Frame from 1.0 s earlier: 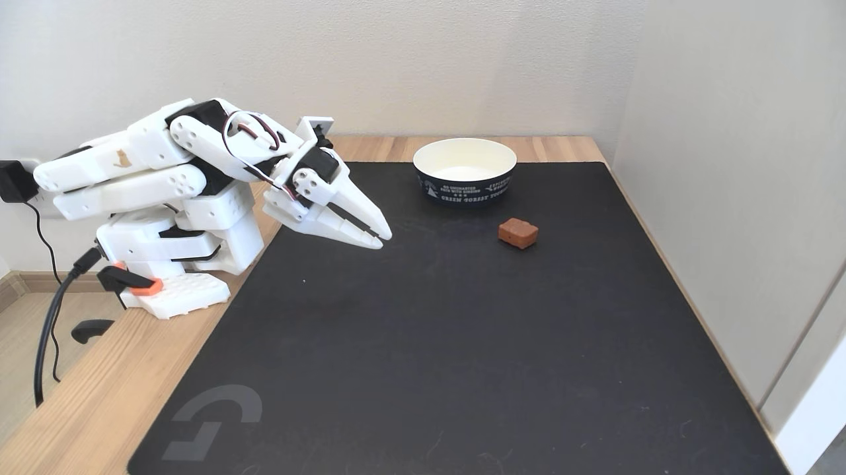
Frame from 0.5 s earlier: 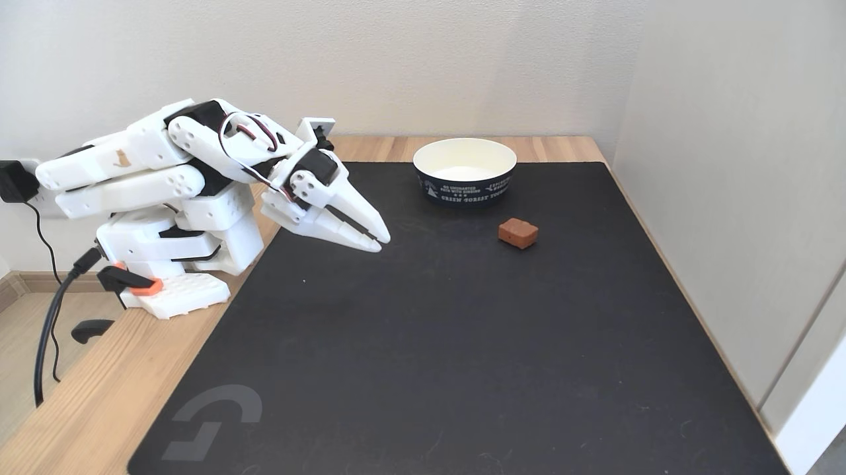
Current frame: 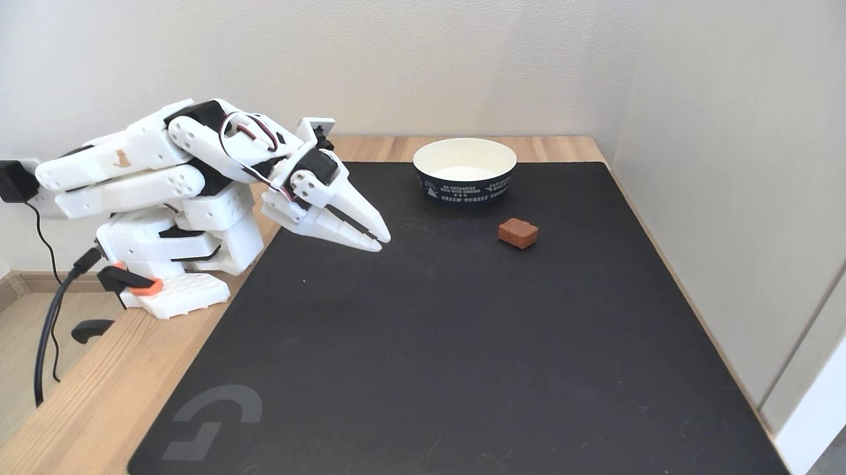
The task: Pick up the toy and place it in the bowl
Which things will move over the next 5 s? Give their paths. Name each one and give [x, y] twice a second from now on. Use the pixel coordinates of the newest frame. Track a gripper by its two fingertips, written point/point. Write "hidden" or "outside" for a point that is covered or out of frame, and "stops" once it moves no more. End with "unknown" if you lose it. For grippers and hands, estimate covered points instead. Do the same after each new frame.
gripper: [381, 249]/[381, 248] [381, 249]/[381, 248] [381, 249]/[381, 248] [383, 250]/[411, 216] [374, 230]/[407, 192] [408, 199]/[464, 181] [486, 214]/[537, 198] [487, 236]/[531, 219] [495, 268]/[536, 251] [493, 272]/[522, 260] [493, 270]/[508, 263]

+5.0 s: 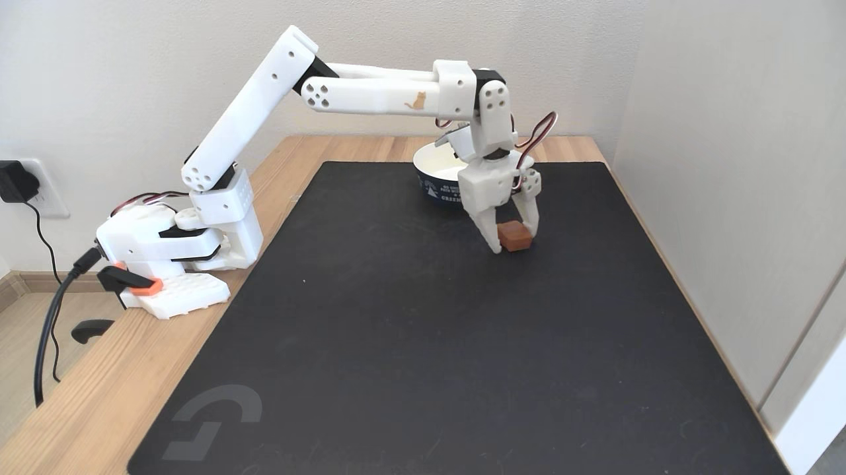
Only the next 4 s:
small brown toy block: [514, 236] [509, 236] [499, 216] [489, 197] [478, 177] [473, 176] [468, 175] stops
gripper: [493, 270]/[508, 263] [492, 267]/[503, 263] [526, 147]/[534, 139] [479, 167]/[487, 160] [475, 163]/[497, 141] [482, 125]/[483, 123] [412, 202]/[412, 200] [384, 242]/[384, 241] [383, 243]/[383, 242]

